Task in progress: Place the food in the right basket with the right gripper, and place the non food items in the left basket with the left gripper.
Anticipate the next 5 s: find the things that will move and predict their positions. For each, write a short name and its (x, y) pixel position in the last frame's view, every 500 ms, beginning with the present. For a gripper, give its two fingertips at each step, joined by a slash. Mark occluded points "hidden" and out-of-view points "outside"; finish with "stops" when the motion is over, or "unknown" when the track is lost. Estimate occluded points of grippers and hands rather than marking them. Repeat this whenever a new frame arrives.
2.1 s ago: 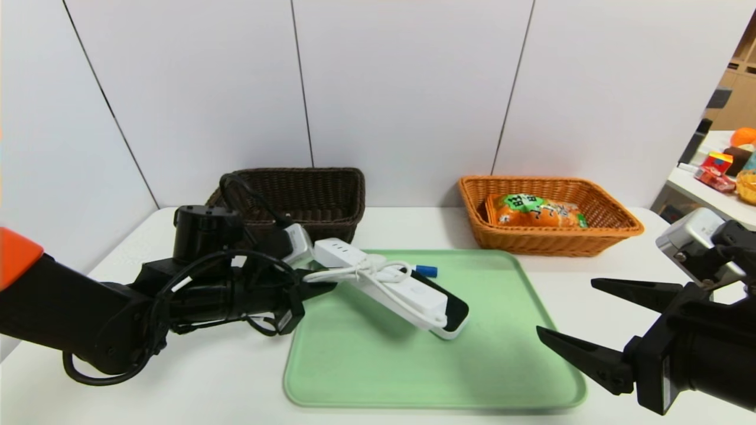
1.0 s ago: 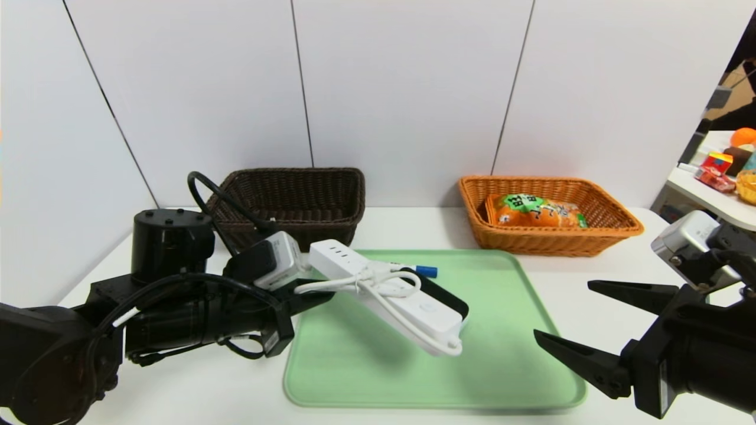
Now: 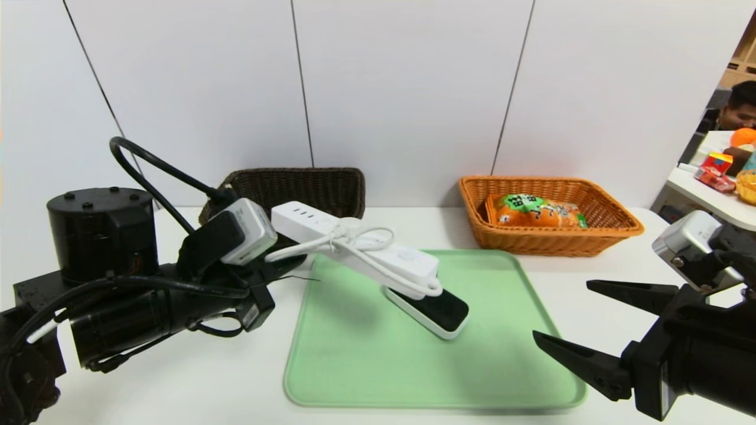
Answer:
white power strip: (354, 246) (336, 212) (315, 192) (299, 180) (293, 180) (292, 186) (292, 191) (292, 196) (291, 202) stops
robot's left gripper: (302, 253)/(305, 258) (287, 224)/(291, 228) (269, 202)/(273, 205) (260, 192)/(264, 195) (258, 194)/(262, 196) (263, 196)/(266, 199) (263, 202)/(266, 205) (255, 206)/(258, 208) (257, 201)/(260, 203) (254, 199)/(268, 209) (243, 188)/(272, 209)
robot's right gripper: (541, 338)/(591, 289) (543, 339)/(594, 289) (544, 341)/(594, 290) (545, 343)/(596, 293) (546, 345)/(596, 294) (549, 345)/(599, 294) (550, 344)/(601, 293) (551, 346)/(601, 294) (555, 350)/(605, 298) stops

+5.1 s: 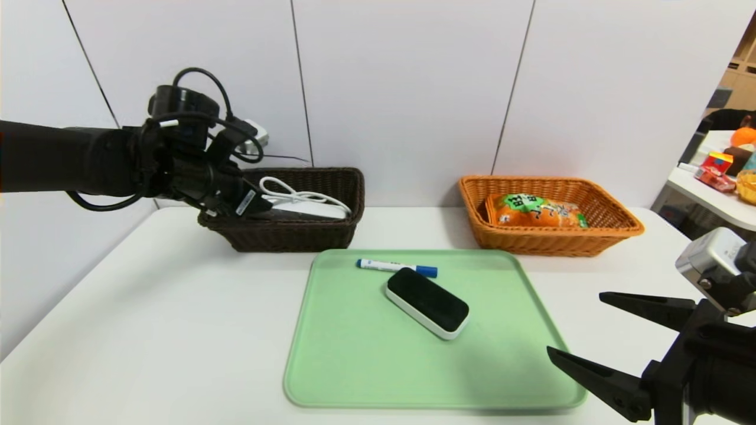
robot's left gripper: (239, 183)/(271, 205) (225, 152)/(265, 186) (300, 182)/(330, 244) (360, 229)/(371, 305) (381, 250)/(387, 317) (389, 231)/(398, 287) (411, 249)/(412, 308) (418, 252)/(412, 313) (428, 249)/(418, 308) (416, 281)/(400, 342) (417, 272)/(400, 332)

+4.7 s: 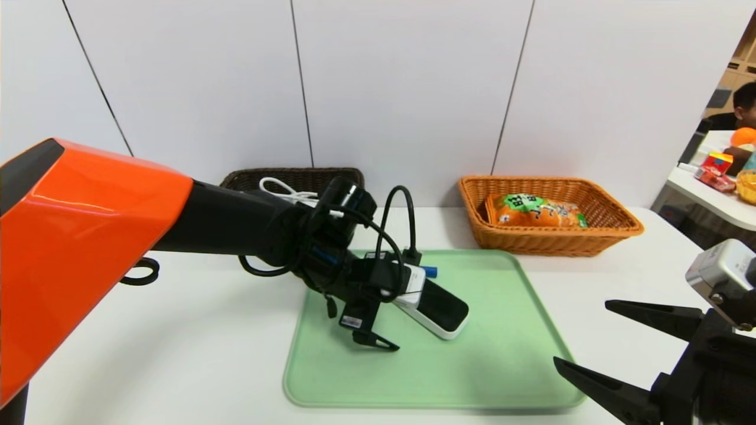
black and white eraser: (426, 302) (426, 302) (426, 302) (426, 302) (426, 302) (426, 302) (424, 305) (420, 309) (411, 303) (404, 285) (401, 259)
robot's left gripper: (413, 284)/(396, 345) (423, 262)/(405, 321) (431, 251)/(412, 309) (438, 269)/(417, 326) (440, 280)/(420, 335) (439, 283)/(420, 337) (431, 296)/(419, 330) (425, 303)/(414, 335) (420, 296)/(408, 328) (417, 279)/(406, 312) (412, 251)/(402, 286)

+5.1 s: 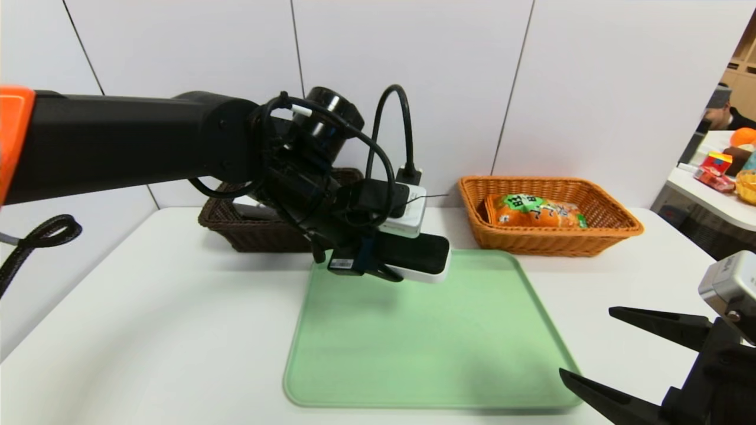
black and white eraser: (400, 253) (372, 207) (343, 162) (327, 154) (320, 170) (318, 184) (319, 189) stops
robot's left gripper: (410, 241)/(402, 277) (387, 194)/(382, 231) (356, 129)/(360, 161) (315, 135)/(321, 162) (318, 155)/(324, 179) (321, 178)/(326, 201) (320, 183)/(325, 206) (318, 174)/(325, 208) (310, 154)/(319, 196) (320, 148)/(329, 203) (352, 180)/(355, 243)
robot's right gripper: (566, 375)/(613, 315) (566, 377)/(612, 317) (565, 380)/(611, 318) (565, 381)/(610, 318) (565, 384)/(610, 321) (565, 391)/(610, 328) (565, 392)/(610, 329) (565, 392)/(610, 329) (565, 392)/(610, 329) (566, 393)/(611, 329) (572, 392)/(617, 328)

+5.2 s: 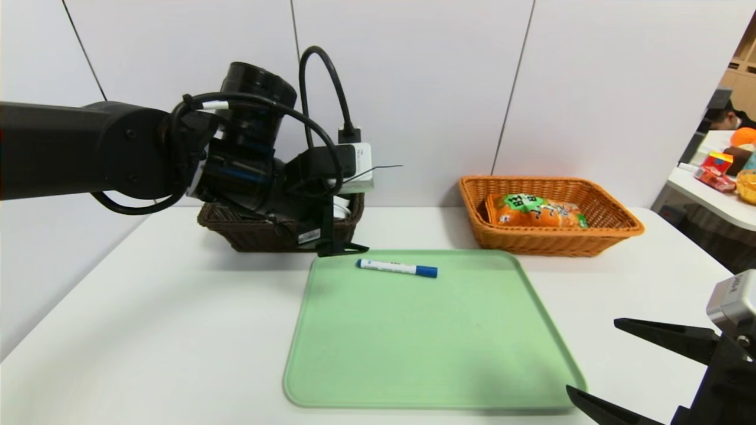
marker with blue cap: (397, 268) (397, 268) (397, 268) (397, 268) (397, 268) (396, 279) (396, 298) stops
robot's left gripper: (362, 183)/(365, 247) (376, 186)/(385, 243) (385, 193)/(396, 246) (394, 202)/(407, 251) (397, 212)/(409, 259) (395, 216)/(407, 262) (390, 219)/(402, 267) (403, 165)/(423, 218) (378, 226)/(388, 301) (381, 258)/(385, 335) (393, 263)/(399, 329)

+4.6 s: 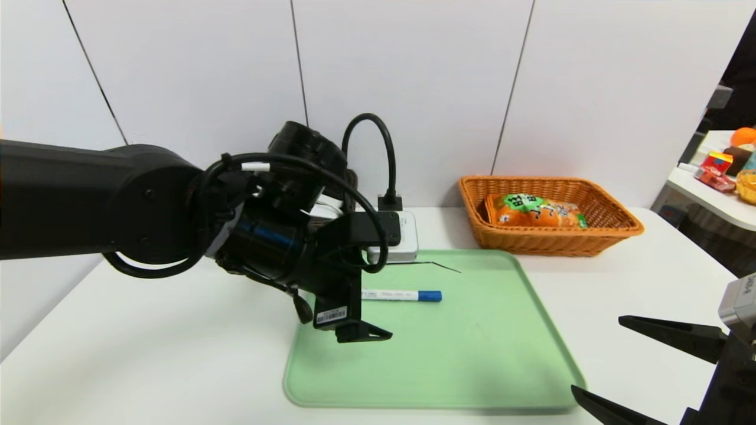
marker with blue cap: (397, 295) (397, 296) (397, 298) (397, 299) (397, 300) (397, 300) (397, 301) (398, 303) (401, 303) (407, 287) (412, 272)
robot's left gripper: (384, 258)/(389, 333) (392, 265)/(398, 329) (386, 266)/(393, 321) (381, 265)/(389, 315) (375, 281)/(382, 330) (369, 303)/(372, 344) (370, 308)/(373, 334) (371, 307)/(373, 331) (375, 304)/(376, 309) (380, 297)/(380, 302) (383, 253)/(384, 259)
robot's right gripper: (578, 392)/(622, 325) (579, 392)/(624, 325) (581, 394)/(626, 326) (581, 396)/(625, 329) (581, 398)/(625, 330) (582, 398)/(626, 330) (584, 399)/(629, 331) (584, 399)/(628, 331) (584, 399)/(628, 331) (584, 401)/(628, 333) (583, 408)/(624, 336)

